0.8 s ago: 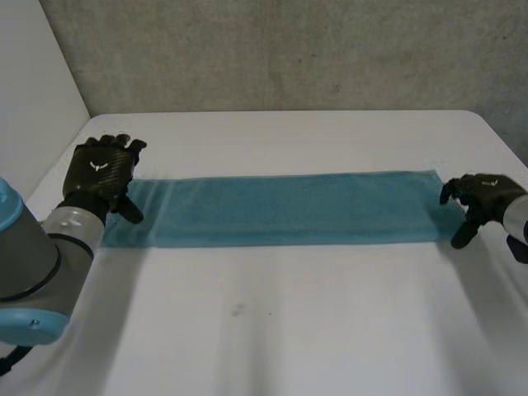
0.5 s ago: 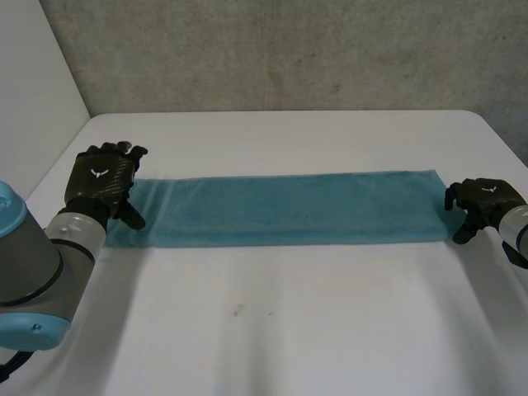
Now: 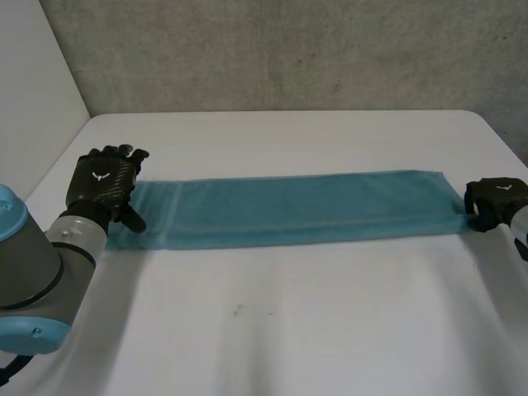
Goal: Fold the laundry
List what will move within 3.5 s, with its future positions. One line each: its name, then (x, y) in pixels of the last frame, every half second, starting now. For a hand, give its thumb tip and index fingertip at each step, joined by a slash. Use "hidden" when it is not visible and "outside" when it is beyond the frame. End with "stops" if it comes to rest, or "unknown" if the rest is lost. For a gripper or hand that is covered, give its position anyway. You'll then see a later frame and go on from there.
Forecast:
teal towel: (290, 211) (362, 227) (309, 228) (277, 229) (289, 228) (279, 230) (270, 233) (264, 234)
left robot hand: (142, 229)/(148, 154) (139, 228)/(144, 153) (139, 228)/(144, 152) (153, 223)/(162, 146) (186, 229)/(199, 153) (211, 226)/(223, 152) (237, 223)/(247, 152) (252, 222)/(262, 151)
right robot hand: (472, 225)/(470, 212) outside outside (289, 215)/(268, 144) (379, 238)/(373, 212) (355, 229)/(346, 187) (331, 220)/(320, 163) (317, 215)/(304, 148)

